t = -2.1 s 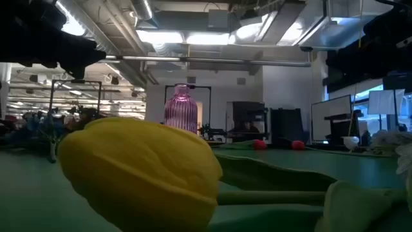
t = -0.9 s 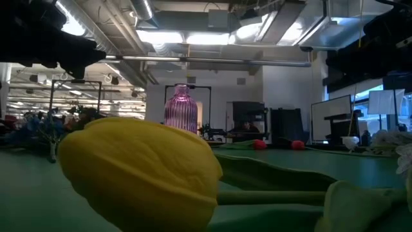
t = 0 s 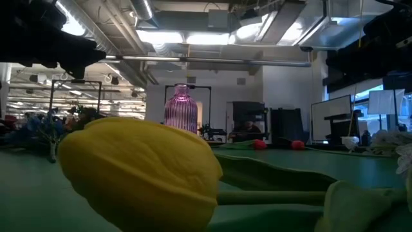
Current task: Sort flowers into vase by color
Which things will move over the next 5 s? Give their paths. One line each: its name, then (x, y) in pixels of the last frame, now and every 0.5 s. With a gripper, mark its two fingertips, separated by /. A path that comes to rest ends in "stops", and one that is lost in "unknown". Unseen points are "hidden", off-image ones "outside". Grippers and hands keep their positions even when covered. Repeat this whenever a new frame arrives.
red tulip with bare stem: (330, 149) (330, 149) (330, 149) (330, 149) (330, 149) (330, 149) (322, 150) (309, 148) (313, 152) (308, 145) (300, 136)
yellow tulip with leaves: (232, 182) (232, 182) (232, 182) (232, 182) (232, 182) (232, 182) (220, 183) stops
robot's right gripper: (327, 61)/(325, 62) (327, 61)/(325, 62) (320, 51)/(319, 53) (288, 82)/(288, 83) (300, 127)/(305, 125) (319, 151)/(329, 148) (321, 150)/(322, 149) (322, 139)/(323, 140) (276, 124)/(282, 126) (274, 153)/(279, 153) (270, 154)/(273, 154)

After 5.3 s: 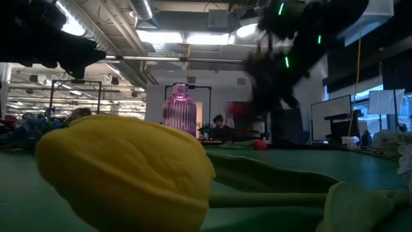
red tulip with bare stem: (295, 130) (246, 81) (197, 32) (185, 37) (178, 51) (171, 55) stops
red tulip with leaves: (239, 145) (239, 145) (239, 145) (239, 145) (239, 145) (239, 145) (239, 145) (239, 145) (239, 146) (264, 135) (328, 108)
robot's right gripper: (238, 108)/(239, 109) outside outside outside (181, 19)/(187, 24) (242, 85)/(254, 85) (241, 113)/(254, 120) (238, 137)/(248, 143) (239, 139)/(245, 143) (240, 117)/(242, 117) (301, 112)/(301, 112)

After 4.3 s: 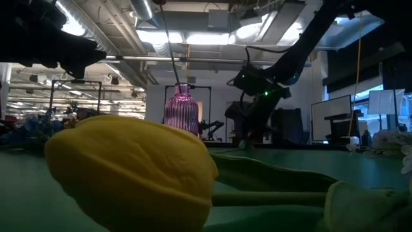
red tulip with leaves: (238, 146) (303, 119) (330, 135) (316, 142) (296, 128) hidden hidden (187, 10) (178, 29) (173, 39) (173, 40)
robot's right gripper: (241, 137)/(242, 137) (264, 102)/(265, 102) (296, 140)/(299, 140) (302, 163)/(305, 163) (235, 66)/(235, 66) outside outside outside (179, 0)/(186, 10) outside outside

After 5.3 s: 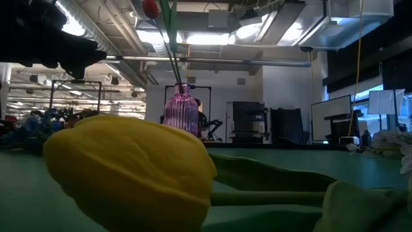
yellow tulip with leaves: (225, 182) (225, 182) (251, 165) (258, 164) (254, 162) (254, 162) (254, 162) (251, 162) (248, 163) (254, 63) (216, 31)
white flower bunch: (409, 166) (409, 166) (316, 107) (271, 126) (243, 139) (243, 140) (243, 140) (244, 140) (245, 140) (255, 129) (247, 119)
robot's right gripper: outside outside (329, 35)/(324, 34) (267, 103)/(265, 103) (239, 97)/(226, 87) (231, 77)/(249, 79) (233, 115)/(253, 114) (368, 161)/(312, 143) (289, 190)/(272, 175) (259, 78)/(257, 80) (227, 49)/(226, 50)

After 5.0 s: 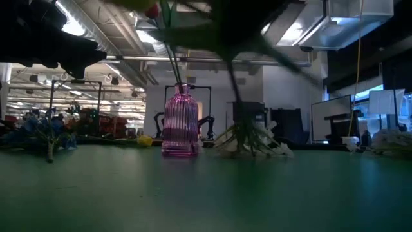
yellow tulip with leaves: (216, 31) (267, 35) (232, 12) (249, 48) (282, 99) (315, 151) (344, 153) (373, 156) (402, 158) hidden hidden
white flower bunch: (247, 119) (245, 105) (241, 106) (261, 116) (287, 129) (312, 142) (312, 142) (312, 143) (312, 144) (313, 146) (314, 148)
robot's right gripper: (227, 49)/(226, 50) outside outside outside (322, 76)/(318, 81) (329, 166)/(326, 166) outside/(401, 155) (409, 164)/(376, 152) (408, 179)/(395, 175) outside outside

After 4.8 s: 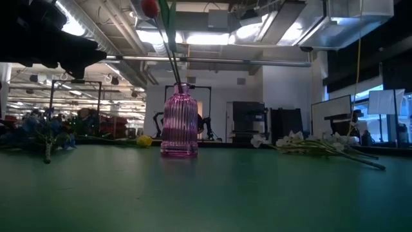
white flower bunch: (314, 148) (314, 148) (314, 148) (314, 148) (314, 148) (314, 148) (313, 148) (309, 147) (304, 147) (289, 126) hidden
robot's right gripper: outside outside outside outside outside outside (339, 67)/(345, 73) (307, 132)/(316, 129) (301, 154)/(311, 150) (287, 143)/(288, 143) outside

